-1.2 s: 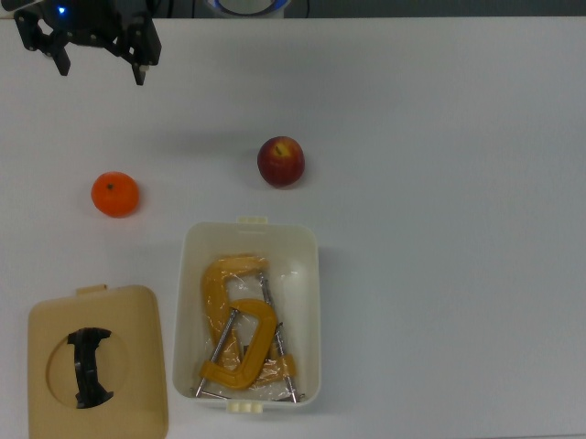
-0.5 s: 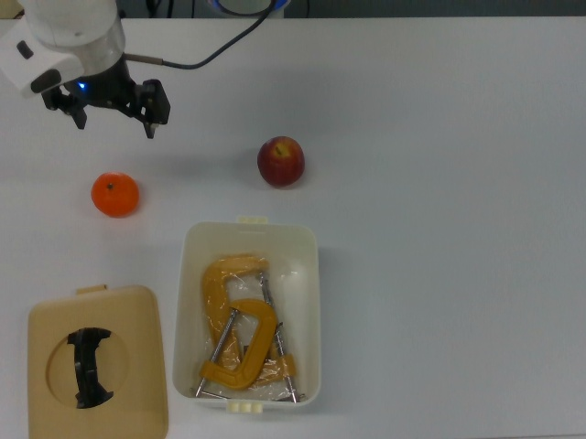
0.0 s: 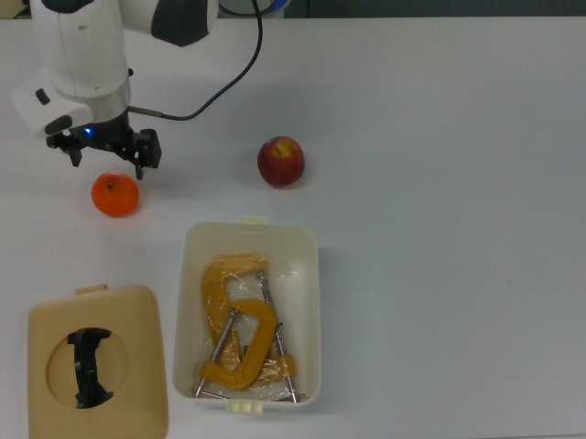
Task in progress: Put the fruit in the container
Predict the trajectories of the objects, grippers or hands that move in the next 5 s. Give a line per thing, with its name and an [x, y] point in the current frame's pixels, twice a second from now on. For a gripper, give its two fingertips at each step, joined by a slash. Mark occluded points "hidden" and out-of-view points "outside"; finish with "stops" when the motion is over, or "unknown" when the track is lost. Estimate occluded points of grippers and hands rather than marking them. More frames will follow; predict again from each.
orange: [115, 194] [113, 194] [107, 194] [104, 197] [143, 213] [210, 237] [232, 264] [236, 276] stops
gripper: [82, 164]/[140, 176] [80, 183]/[135, 193] [87, 189]/[134, 200] [81, 191]/[127, 205] [131, 209]/[177, 227] [200, 226]/[245, 246] [204, 226]/[259, 251] [231, 172]/[289, 187] [264, 162]/[316, 170] [259, 166]/[308, 172] [259, 169]/[303, 174]

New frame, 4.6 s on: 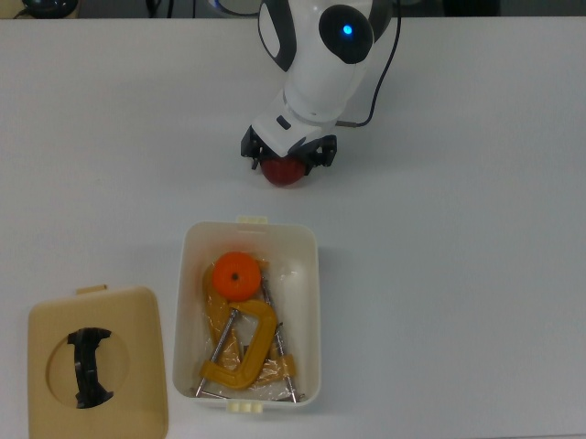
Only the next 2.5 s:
red apple: [283, 161] [280, 163] [256, 186] [241, 221] [255, 301] [275, 368]
gripper: [259, 167]/[306, 172] [258, 170]/[303, 175] [232, 171]/[287, 183] [219, 231]/[270, 252] [215, 242]/[270, 268] [198, 191]/[256, 209]

